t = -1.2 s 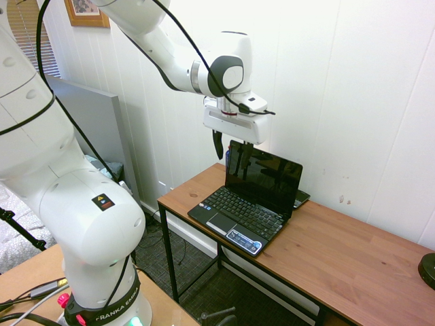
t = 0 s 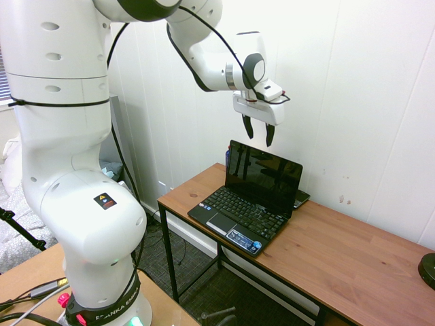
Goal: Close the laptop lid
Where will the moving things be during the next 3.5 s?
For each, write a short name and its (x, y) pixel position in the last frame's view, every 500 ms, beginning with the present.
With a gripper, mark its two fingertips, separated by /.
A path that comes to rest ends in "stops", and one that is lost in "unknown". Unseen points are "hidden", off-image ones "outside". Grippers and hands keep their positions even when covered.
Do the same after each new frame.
black laptop: (247, 200) (247, 200) (247, 200) (247, 200) (246, 201) (242, 206) (239, 214) (238, 219)
gripper: (268, 143)/(252, 135) (278, 150)/(264, 143) (277, 150)/(270, 146) (273, 152)/(272, 151) (267, 158)/(267, 158) (254, 165)/(254, 165) (238, 195)/(238, 195) (235, 214)/(235, 214)

